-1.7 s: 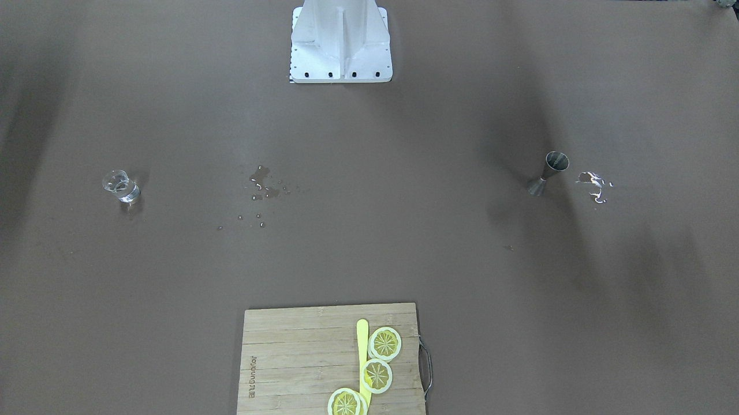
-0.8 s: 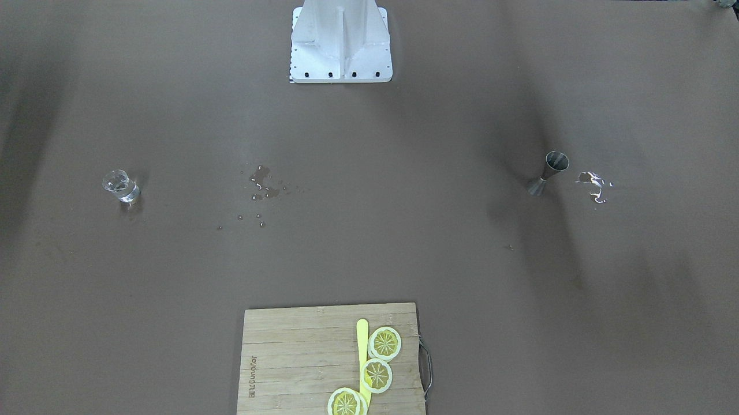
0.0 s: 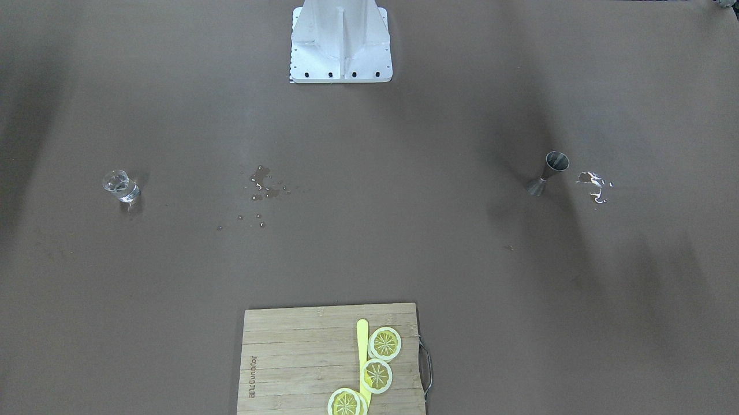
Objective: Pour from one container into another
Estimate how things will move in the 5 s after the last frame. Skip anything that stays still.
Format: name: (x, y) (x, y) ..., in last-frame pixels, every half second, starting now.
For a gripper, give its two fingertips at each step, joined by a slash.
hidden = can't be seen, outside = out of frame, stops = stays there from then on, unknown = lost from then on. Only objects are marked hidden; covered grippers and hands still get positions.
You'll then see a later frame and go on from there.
robot's left gripper: outside outside (731, 137)/(697, 139) (670, 119)/(636, 120) (621, 109)/(586, 109) (605, 92)/(569, 93) (600, 92)/(561, 88) (597, 109)/(558, 105) (587, 129)/(550, 128) (567, 145)/(533, 145) (561, 157)/(528, 158)
robot's right gripper: outside outside outside outside outside outside outside outside (8, 140)/outside (26, 135)/outside (39, 134)/outside

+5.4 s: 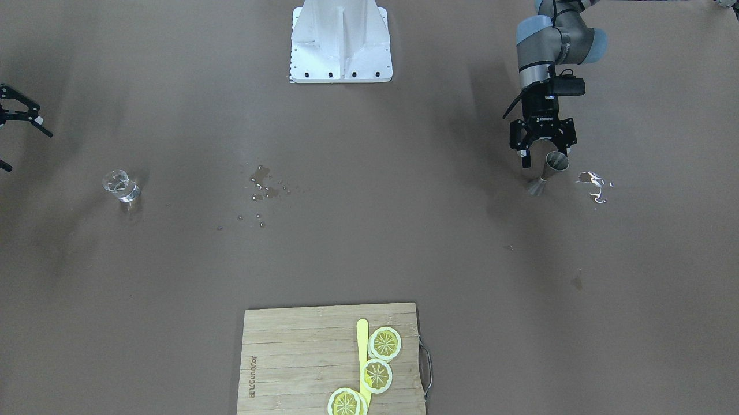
steel double-cone jigger: (548, 173) (548, 173) (549, 174) (550, 175) (539, 181) (510, 196) (482, 211) (447, 214) (409, 209) (371, 205) (357, 193)
robot's left gripper: (562, 167)/(528, 168) (566, 172)/(532, 175) (563, 178)/(532, 181) (551, 189)/(537, 190) (558, 193)/(549, 194) (568, 202)/(558, 202) (509, 226)/(498, 223) (409, 253)/(399, 248) (357, 242)/(347, 236) (347, 225)/(339, 218) (348, 209)/(340, 202)
robot's right gripper: (51, 137)/(13, 168) (86, 147)/(49, 175) (110, 159)/(71, 184) (125, 166)/(87, 190) (130, 169)/(93, 192) (136, 175)/(98, 198) (138, 177)/(100, 201) (140, 181)/(102, 204) (142, 182)/(105, 204) (145, 183)/(110, 205) (145, 186)/(114, 205)

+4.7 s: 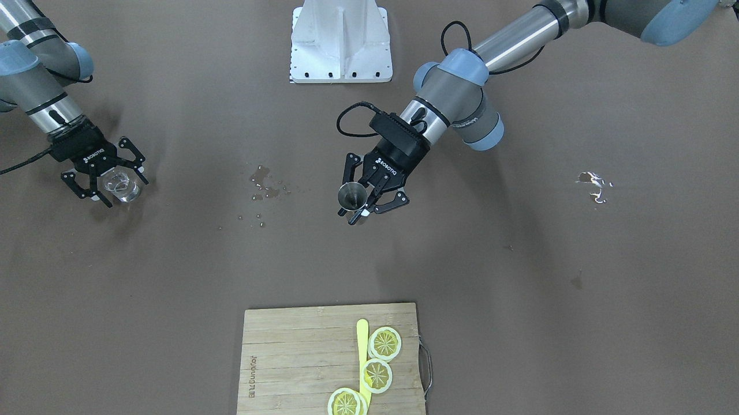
steel double-cone jigger: (356, 203) (357, 185) (359, 167) (345, 169) (336, 174) (339, 178) (342, 182) (342, 186) (341, 191) (336, 194) (310, 187)
robot's left gripper: (350, 223)/(341, 215) (348, 195)/(341, 188) (355, 185)/(348, 178) (335, 190)/(328, 183) (331, 199)/(324, 192) (333, 200)/(326, 194) (337, 204)/(329, 198) (343, 210)/(335, 204) (342, 217)/(333, 212) (338, 218)/(330, 212) (309, 213)/(301, 207)
robot's right gripper: (145, 185)/(112, 205) (144, 187)/(115, 205) (143, 187)/(115, 204) (140, 187)/(115, 203) (140, 187)/(115, 203) (139, 189)/(119, 202) (139, 188)/(119, 201) (141, 184)/(121, 197) (138, 181)/(119, 196) (131, 184)/(111, 198) (127, 184)/(108, 199)

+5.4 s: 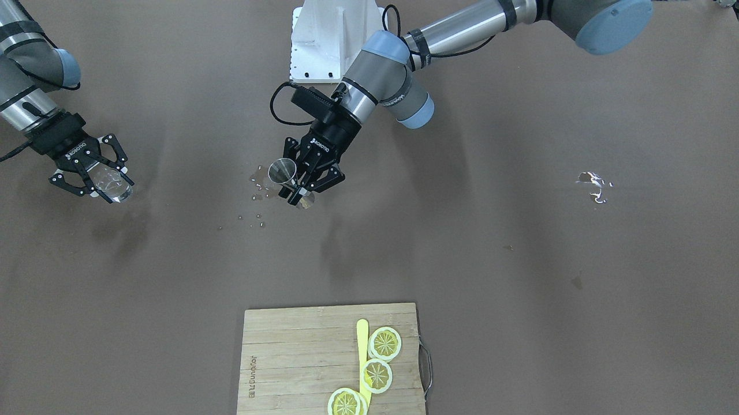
small clear glass cup: (112, 183) (121, 184) (131, 186) (140, 187) (144, 176) (147, 164) (157, 160) (175, 164) (193, 168) (206, 166) (218, 164)
robot's right gripper: (131, 186)/(112, 201) (138, 182)/(121, 199) (154, 177)/(139, 196) (162, 184)/(149, 205) (158, 175)/(145, 197) (160, 161)/(147, 182) (175, 156)/(163, 178) (192, 163)/(181, 186) (204, 170)/(195, 193) (214, 171)/(206, 194) (224, 169)/(216, 192)

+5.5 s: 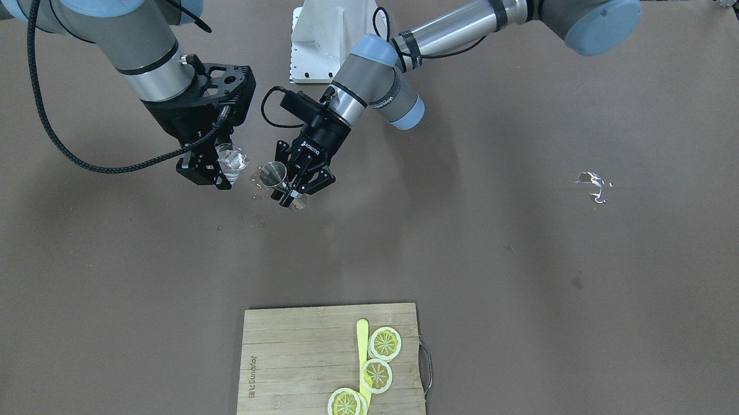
small clear glass cup: (231, 161) (239, 161) (245, 161) (250, 162) (249, 167) (246, 171) (249, 170) (253, 167) (255, 163) (251, 154) (246, 146)
robot's right gripper: (234, 167)/(227, 189) (241, 165)/(235, 187) (246, 165)/(239, 187) (249, 166)/(243, 188) (247, 172)/(240, 194) (240, 173)/(232, 195) (243, 170)/(236, 192) (246, 169)/(239, 190) (252, 159)/(245, 181) (255, 149)/(248, 171) (249, 150)/(241, 173)

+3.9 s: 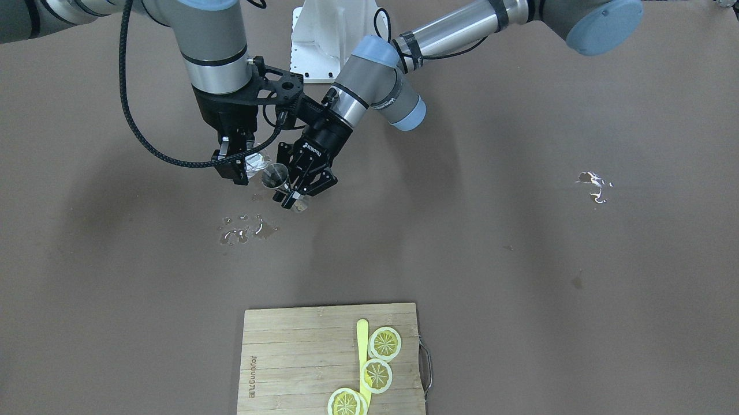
small clear glass cup: (256, 165) (252, 157) (247, 148) (230, 148) (202, 155) (174, 163) (158, 170) (146, 177) (131, 186) (116, 195) (109, 202)
steel double-cone jigger: (283, 186) (285, 187) (287, 188) (307, 199) (346, 219) (385, 239) (414, 231) (437, 219) (454, 221) (472, 222) (489, 222)
robot's left gripper: (284, 207)/(277, 201) (284, 207)/(277, 202) (286, 209)/(279, 203) (300, 224)/(292, 218) (340, 257)/(331, 252) (383, 277)/(372, 270) (414, 259)/(403, 252) (429, 239)/(418, 232) (430, 238)/(419, 231) (467, 249)/(455, 244) (483, 238)/(472, 236)
robot's right gripper: (249, 163)/(243, 184) (256, 150)/(249, 172) (251, 150)/(243, 172) (236, 152)/(227, 174) (205, 159)/(196, 182) (184, 163)/(173, 185) (178, 169)/(164, 191) (166, 176)/(152, 198) (152, 185)/(140, 206) (134, 194)/(122, 214) (124, 197)/(112, 216)

